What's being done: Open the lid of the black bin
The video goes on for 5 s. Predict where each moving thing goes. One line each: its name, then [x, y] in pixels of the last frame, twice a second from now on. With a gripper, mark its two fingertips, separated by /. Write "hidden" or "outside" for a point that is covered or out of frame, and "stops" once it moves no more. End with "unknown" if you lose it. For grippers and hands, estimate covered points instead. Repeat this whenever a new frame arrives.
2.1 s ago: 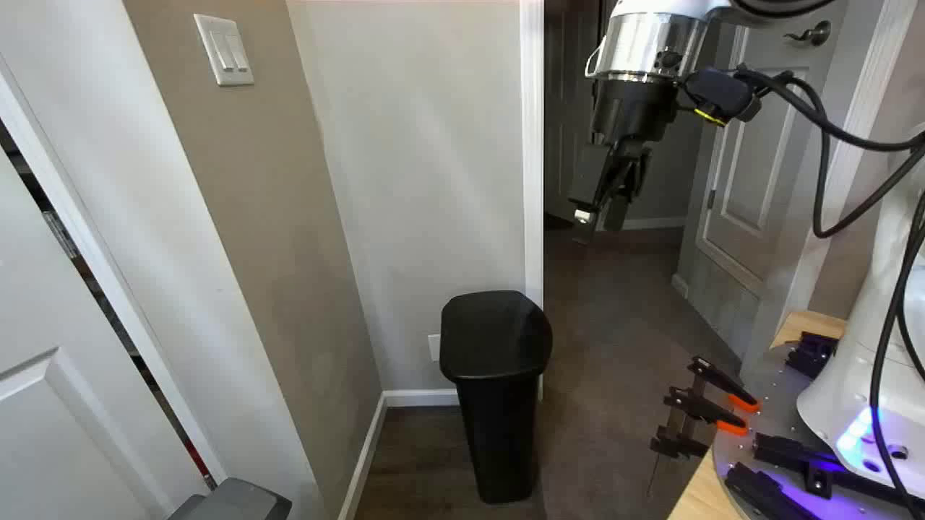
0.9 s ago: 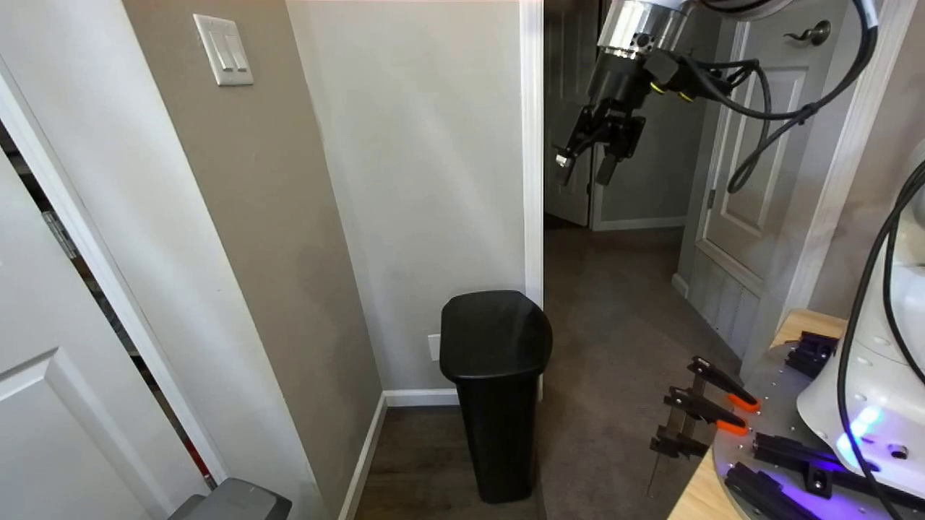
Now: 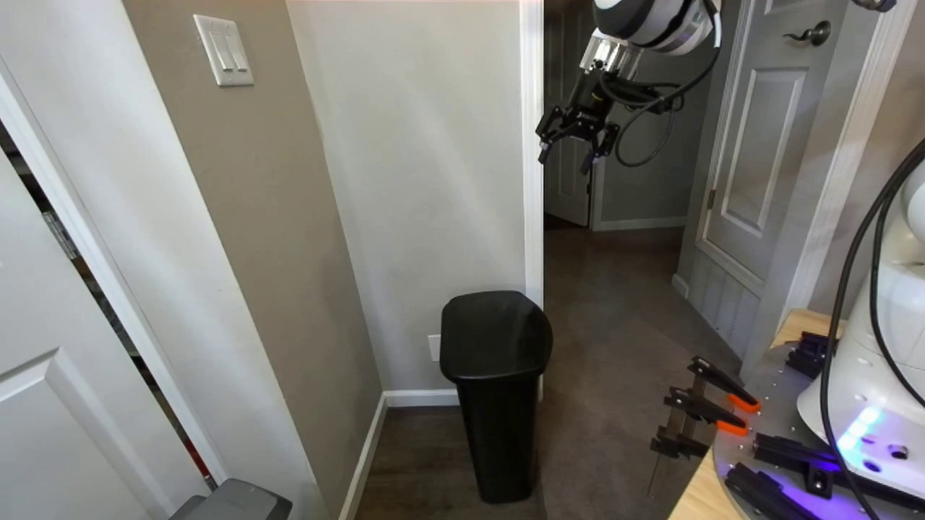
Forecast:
gripper: [582, 173]/[543, 164] [578, 177]/[540, 166] [578, 177]/[540, 166] [578, 178]/[540, 167] [576, 202]/[543, 185] [565, 245]/[534, 229] [556, 264]/[527, 251] [556, 263]/[529, 251] [555, 264]/[527, 251] [558, 274]/[531, 262] [566, 308]/[540, 296]

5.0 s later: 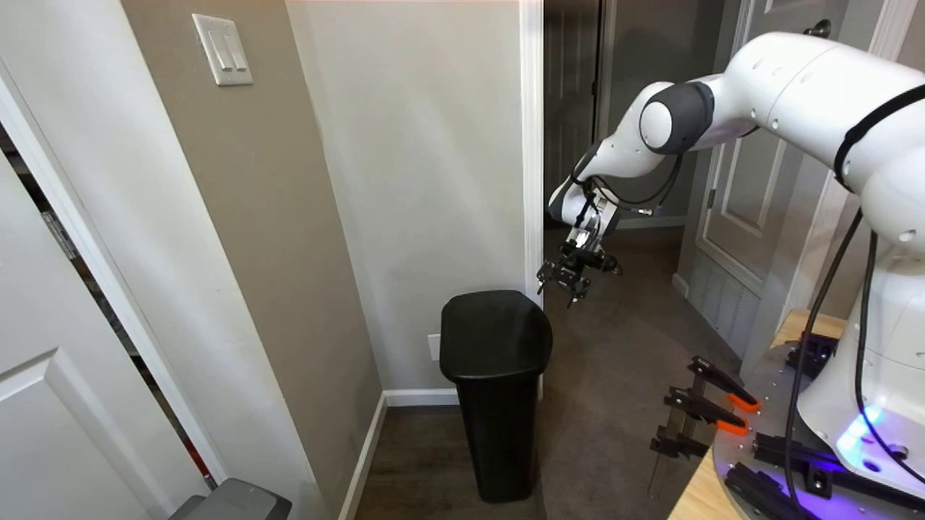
black bin lid: [494, 335] [494, 335] [493, 335] [489, 332] [483, 328] [484, 322] [484, 316] [472, 307] [462, 305] [455, 303] [445, 303]
gripper: [566, 308]/[540, 296] [558, 324]/[534, 310] [546, 320]/[526, 301] [536, 312]/[517, 292] [528, 299]/[509, 279] [527, 294]/[507, 275] [519, 285]/[496, 269] [501, 268]/[473, 256] [486, 260]/[454, 256] [470, 260]/[436, 260] [457, 257]/[423, 258]

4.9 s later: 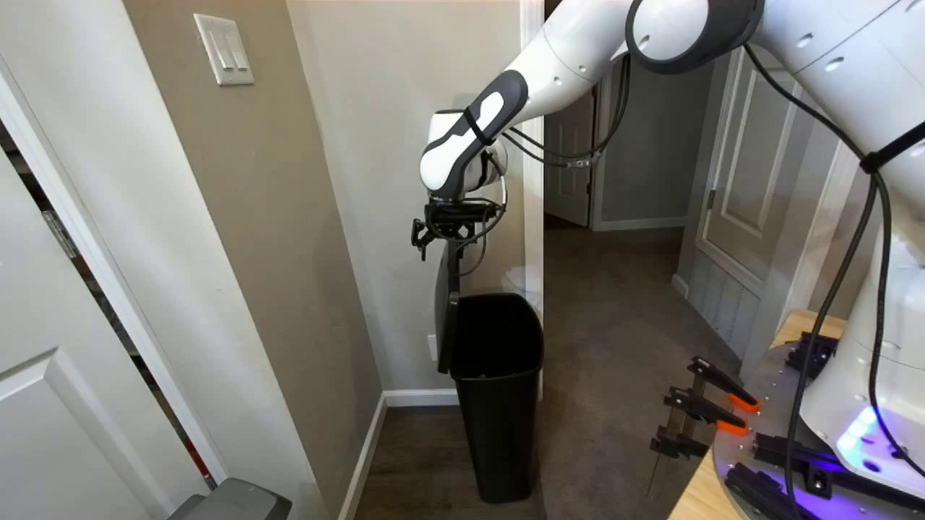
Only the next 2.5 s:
black bin lid: [447, 303] [437, 305] [430, 307] stops
gripper: [459, 257]/[425, 259] [442, 258]/[407, 261] [428, 266]/[394, 270] [427, 264]/[392, 268] [427, 264]/[392, 268] [419, 261]/[385, 263]

